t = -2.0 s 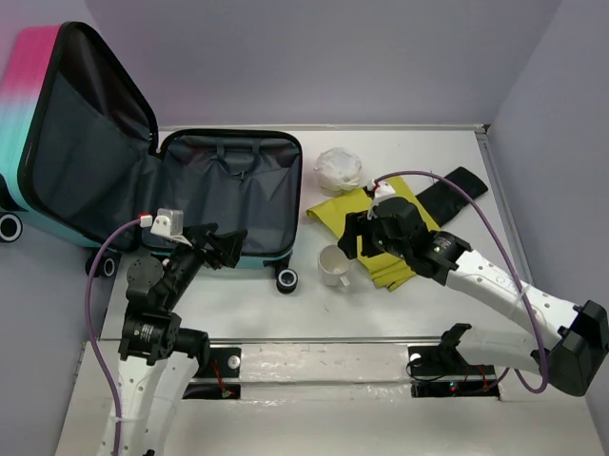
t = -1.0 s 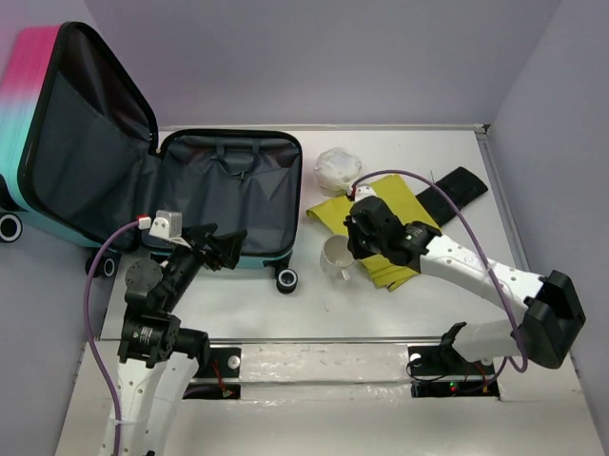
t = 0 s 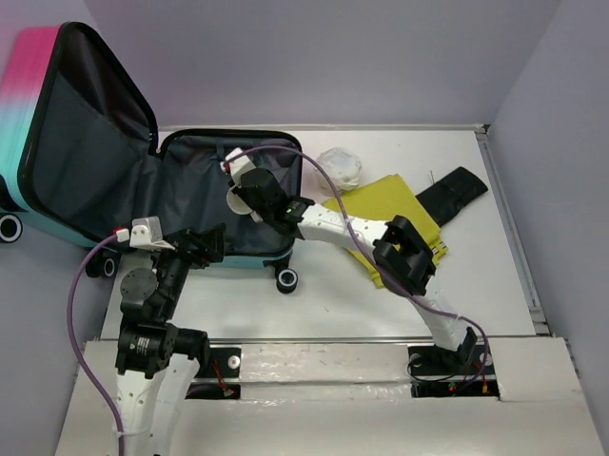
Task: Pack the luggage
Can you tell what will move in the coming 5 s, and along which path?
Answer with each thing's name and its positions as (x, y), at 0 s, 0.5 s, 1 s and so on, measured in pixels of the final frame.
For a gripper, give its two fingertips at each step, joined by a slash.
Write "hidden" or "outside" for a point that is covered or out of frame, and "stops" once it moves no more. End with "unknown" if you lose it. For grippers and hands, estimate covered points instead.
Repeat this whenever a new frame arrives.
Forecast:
white mug: (244, 200) (226, 216) (233, 218) stops
white crumpled bundle: (338, 171) hidden (338, 171) (337, 170) (324, 137) (191, 198) (179, 209) stops
flat black pouch: (451, 196) (451, 196) (451, 196) (451, 196) (451, 196) (451, 196) (451, 196) (459, 188) (477, 167) (318, 130) (252, 181)
robot's left gripper: (193, 226)/(223, 222) (193, 226)/(222, 222) (204, 226)/(233, 223) (211, 227)/(238, 223) (214, 227)/(242, 225) (205, 225)/(234, 223) (218, 228)/(246, 230) (225, 231)/(252, 238) (225, 231)/(252, 237) (219, 228)/(247, 231) (220, 228)/(248, 230)
robot's right gripper: (248, 185)/(256, 179) (267, 153)/(293, 140) (348, 149)/(375, 149) (348, 161)/(353, 161) (342, 130)/(346, 130) (252, 153)/(277, 146) (442, 193)/(463, 210) (447, 204)/(458, 218) (470, 178)/(471, 179) (308, 130)/(320, 132) (359, 168)/(384, 174)

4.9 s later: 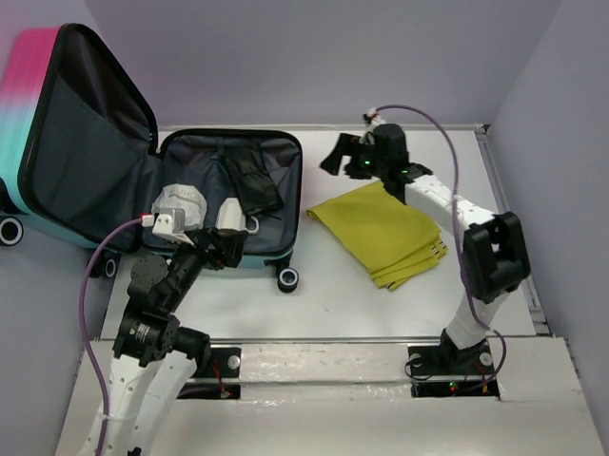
folded yellow cloth: (383, 229) (383, 229) (381, 228) (378, 220) (383, 206) (383, 208) (383, 209) (344, 201) (279, 188) (218, 192) (216, 191)
robot's left gripper: (219, 228)/(247, 230) (238, 227)/(263, 231) (241, 218)/(265, 227) (252, 222)/(273, 230) (315, 221)/(342, 228) (355, 162)/(384, 169) (343, 183)/(364, 187) (363, 189)/(363, 189) (332, 121)/(332, 121) (165, 159)/(189, 148) (118, 189)/(153, 167)
robot's right gripper: (324, 163)/(346, 167) (410, 212)/(435, 229) (416, 243)/(438, 264) (425, 241)/(426, 242) (435, 213)/(438, 213) (435, 215)/(437, 216) (428, 215)/(430, 215) (429, 211)/(432, 212) (388, 151)/(391, 151) (254, 172)/(273, 169) (249, 169)/(272, 161)

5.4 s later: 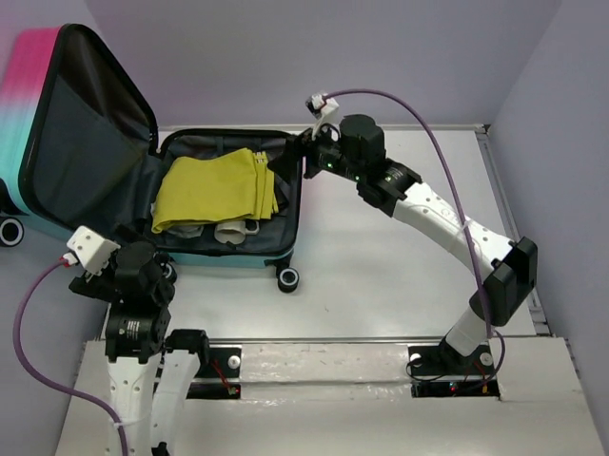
pink and teal suitcase: (143, 166) (143, 166) (144, 165) (175, 166) (228, 176) (251, 183) (251, 184) (252, 183) (272, 180) (310, 180) (324, 180)
robot's left gripper: (96, 270)/(122, 237) (65, 260)/(87, 229) (74, 227)/(74, 227) (124, 215)/(125, 215) (237, 216)/(249, 218) (261, 153)/(302, 155) (185, 81)/(214, 70) (159, 88)/(183, 73) (179, 116)/(201, 103) (172, 109)/(195, 95) (208, 123)/(226, 112)
robot's right gripper: (267, 165)/(288, 150) (291, 188)/(310, 175) (295, 200)/(312, 197) (296, 195)/(296, 195) (314, 186)/(314, 186) (351, 181)/(370, 183) (323, 188)/(348, 175) (323, 231)/(343, 222) (382, 205)/(399, 203) (418, 179)/(449, 186) (411, 210)/(411, 210)

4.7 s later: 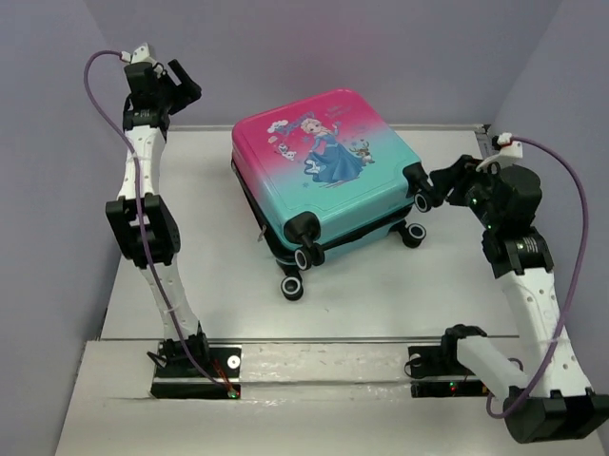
pink and teal suitcase: (324, 180) (324, 180) (312, 179) (315, 188) (326, 184) (334, 176) (334, 176) (334, 176) (333, 176) (325, 175) (314, 173)
robot's left gripper: (176, 102)/(198, 89) (227, 124)/(245, 114) (229, 146)/(247, 135) (218, 226)/(241, 214) (242, 235)/(268, 229) (253, 202)/(279, 194) (239, 203)/(262, 192) (226, 108)/(246, 93) (260, 158)/(273, 144) (228, 183)/(240, 165) (213, 165)/(224, 146)
robot's right gripper: (431, 171)/(443, 173) (395, 218)/(395, 218) (381, 198)/(381, 198) (344, 119)/(366, 122) (293, 112)/(317, 107) (370, 191)/(370, 191) (382, 239)/(394, 240) (405, 219)/(410, 221) (400, 218)/(405, 220) (392, 215)/(397, 217) (377, 226)/(385, 229)

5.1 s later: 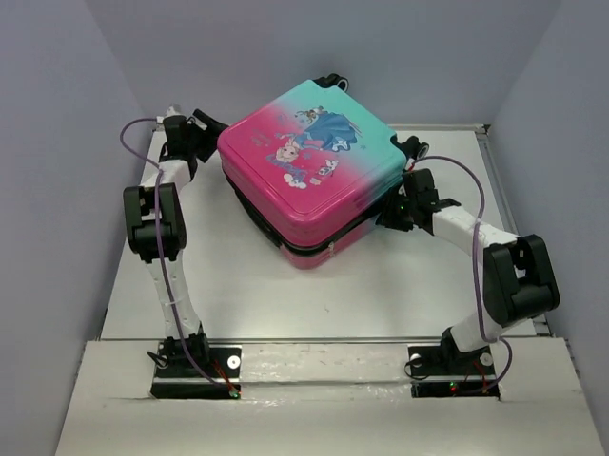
pink and teal suitcase: (311, 172) (310, 172) (309, 167) (303, 168) (286, 183) (267, 191) (268, 190) (269, 189) (269, 188) (272, 181) (278, 179)
robot's left gripper: (218, 145)/(230, 128) (238, 119)/(250, 107) (233, 168)/(240, 151) (224, 192)/(235, 174) (193, 177)/(204, 156) (158, 168)/(177, 151) (258, 257)/(260, 257) (284, 280)/(293, 278) (287, 272)/(296, 270) (291, 254)/(301, 252) (301, 248)/(312, 247)
robot's right gripper: (376, 220)/(384, 223) (383, 205)/(391, 208) (370, 201)/(377, 205) (369, 163)/(377, 167) (357, 203)/(367, 205) (348, 205)/(354, 204) (346, 256)/(353, 252) (334, 258)/(341, 249) (332, 248)/(334, 246) (327, 260)/(327, 260) (305, 260)/(305, 260)

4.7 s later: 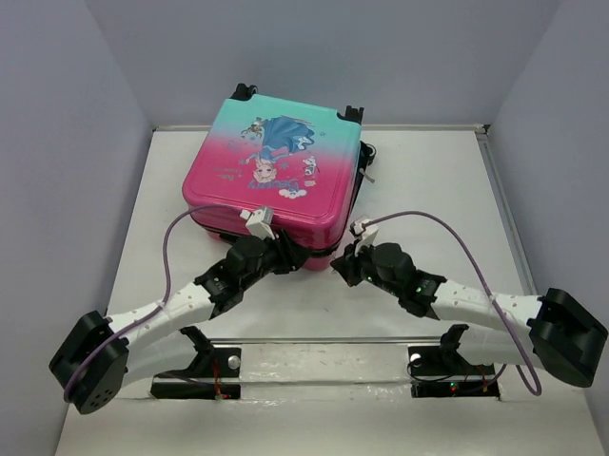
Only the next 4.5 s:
pink and teal suitcase: (277, 180) (278, 179) (280, 178) (286, 174) (296, 179) (306, 184) (310, 186) (312, 183) stops
robot's left gripper: (299, 250)/(310, 249) (278, 236)/(300, 234) (176, 191)/(200, 173) (197, 186)/(222, 173) (210, 194)/(237, 186) (226, 205)/(250, 200) (227, 207)/(253, 202) (238, 210)/(266, 206) (296, 241)/(323, 245) (276, 209)/(304, 208)
robot's right gripper: (329, 264)/(329, 264) (304, 258)/(304, 258) (309, 259)/(309, 259) (292, 255)/(292, 255) (231, 244)/(231, 244) (244, 279)/(258, 263) (357, 177)/(388, 175) (353, 155)/(378, 155) (333, 117)/(352, 116) (329, 88)/(347, 82)

